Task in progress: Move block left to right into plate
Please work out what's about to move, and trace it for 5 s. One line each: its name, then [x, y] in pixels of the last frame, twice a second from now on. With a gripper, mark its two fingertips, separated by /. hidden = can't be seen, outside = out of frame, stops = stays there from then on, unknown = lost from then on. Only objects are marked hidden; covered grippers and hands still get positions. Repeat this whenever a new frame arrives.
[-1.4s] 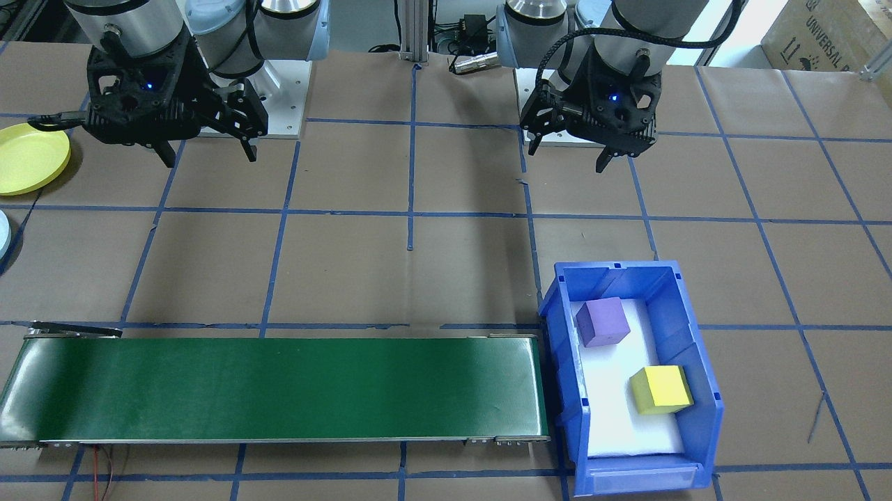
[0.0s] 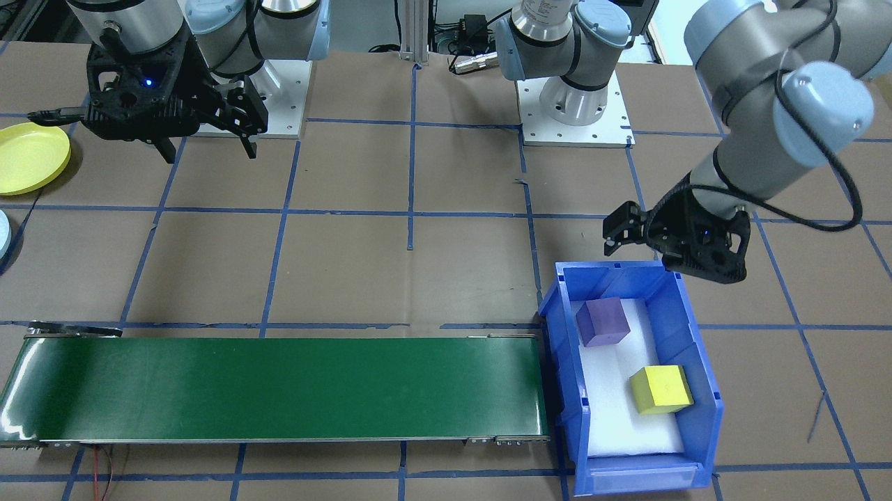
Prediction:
purple block: [602, 321] [602, 321] [602, 321] [603, 324] [604, 329] [589, 306] [566, 276] [518, 316] [470, 356] [440, 366] [415, 366]
robot's left gripper: [666, 264]/[610, 250] [654, 301]/[602, 299] [640, 302]/[593, 307] [612, 305]/[581, 309] [605, 317]/[593, 317] [632, 304]/[618, 302] [570, 266]/[552, 263] [512, 327]/[451, 318] [496, 334]/[437, 325] [550, 345]/[487, 333] [664, 343]/[599, 318]

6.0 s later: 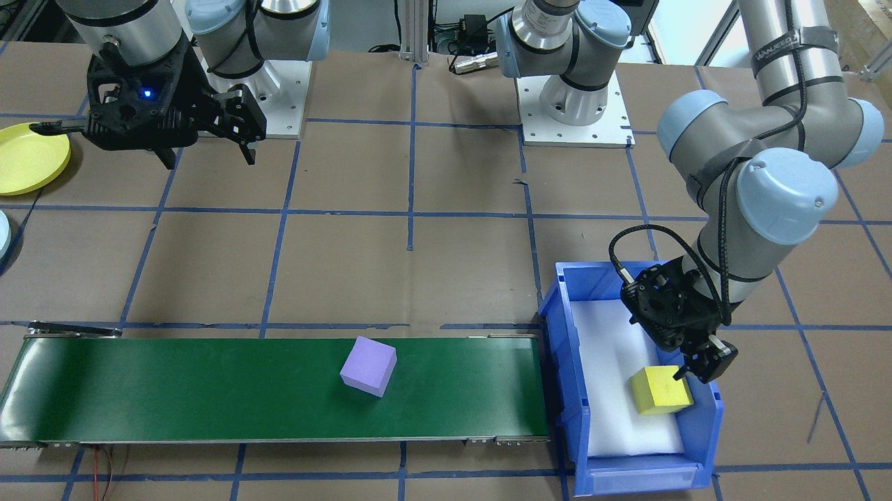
purple block: [368, 366] [345, 366] [323, 366] [299, 366] [280, 366] [263, 367] [240, 367] [214, 367] [193, 368] [171, 368] [147, 368]
yellow block: [661, 390] [661, 390] [661, 390] [661, 390] [659, 387] [657, 383] [637, 335] [602, 276] [557, 304] [512, 331] [480, 352]
robot's left gripper: [678, 373]/[637, 322] [698, 389]/[661, 337] [698, 404]/[663, 352] [683, 412]/[650, 360] [670, 408]/[640, 359] [652, 391]/[643, 378] [666, 353]/[654, 339] [591, 279]/[577, 266] [510, 303]/[498, 290] [488, 351]/[474, 335] [502, 370]/[465, 327]
robot's right gripper: [250, 159]/[176, 164] [251, 159]/[177, 163] [250, 158]/[177, 163] [247, 161]/[174, 165] [188, 193]/[116, 191] [139, 320]/[76, 314] [167, 371]/[115, 362] [188, 376]/[142, 364] [198, 371]/[153, 359] [201, 369]/[157, 357] [170, 370]/[135, 362]

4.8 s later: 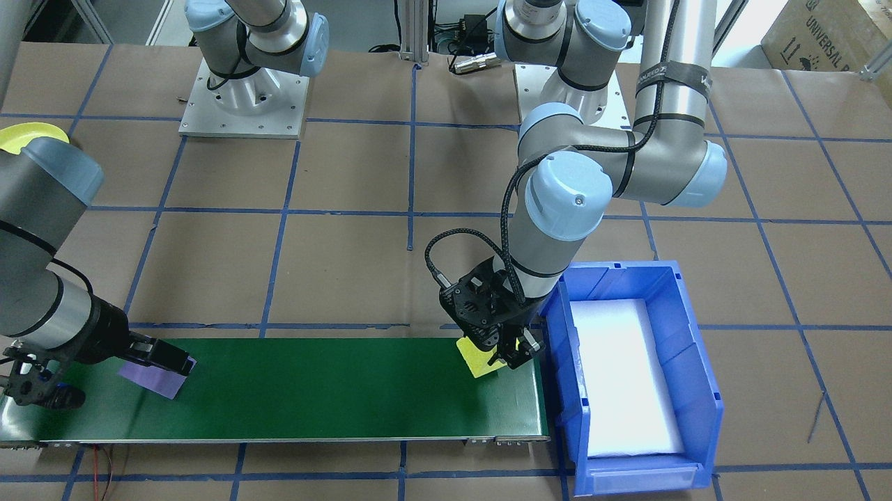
purple block: [158, 369] [125, 367] [93, 364] [38, 308] [0, 270] hidden hidden hidden hidden hidden hidden
yellow block: [482, 349] [476, 358] [469, 366] [450, 366] [427, 366] [398, 366] [377, 367] [357, 367] [334, 367] [309, 367] [283, 367]
robot's left gripper: [493, 363]/[470, 336] [510, 373]/[469, 328] [552, 337]/[504, 294] [638, 207]/[580, 169] [640, 167]/[584, 129] [641, 168]/[583, 135] [637, 154]/[575, 142] [640, 165]/[579, 146] [662, 176]/[601, 157] [655, 173]/[596, 160] [665, 166]/[603, 160]
robot's right gripper: [185, 369]/[141, 358] [135, 373]/[126, 371] [72, 366]/[68, 365] outside outside outside outside outside [68, 330]/[20, 335] [109, 357]/[60, 371] [127, 368]/[77, 384]

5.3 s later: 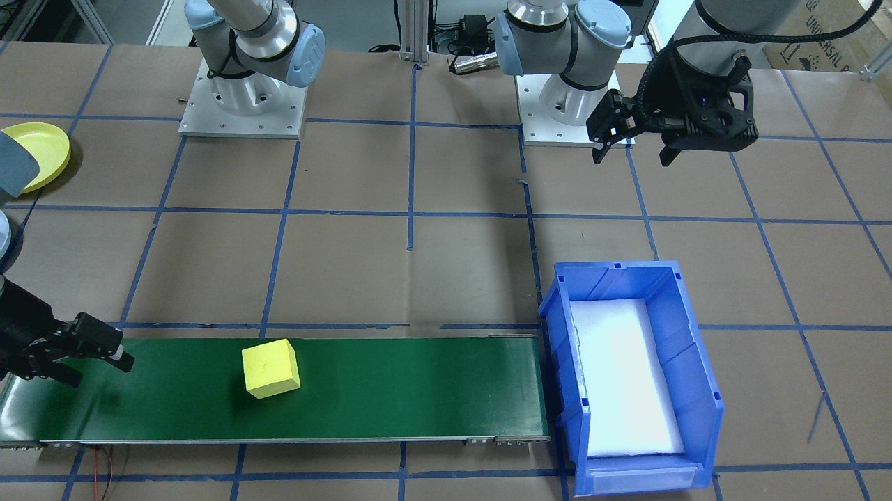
yellow block: [270, 367] [247, 367] [224, 367] [199, 367] [173, 367] [150, 367] [127, 368] [86, 372] [40, 346] [2, 293] [12, 212]
robot's left gripper: [662, 161]/[598, 159] [659, 161]/[598, 163] [648, 172]/[584, 172] stops
robot's right gripper: [133, 368]/[85, 382] [142, 368]/[99, 381] [148, 368]/[106, 381] [151, 366]/[110, 380] [153, 365]/[113, 379] [155, 365]/[114, 378] [152, 362]/[109, 377] [108, 366]/[96, 369] [56, 369]/[46, 370] outside [21, 178]/[13, 177]

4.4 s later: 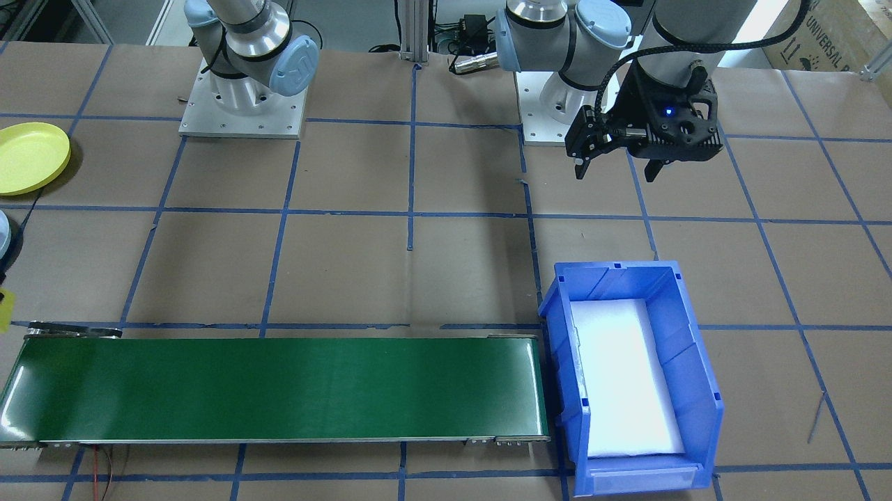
yellow block: [0, 309] [10, 227] [20, 146] [25, 147] [31, 148] stops
robot's right gripper: outside [10, 192]/[1, 191] [36, 146]/[15, 144] [29, 139]/outside [18, 150]/outside [34, 175]/outside [156, 164]/[82, 154] [274, 158]/[204, 151] [272, 155]/[201, 153] [254, 150]/[178, 150] [253, 150]/[178, 149]

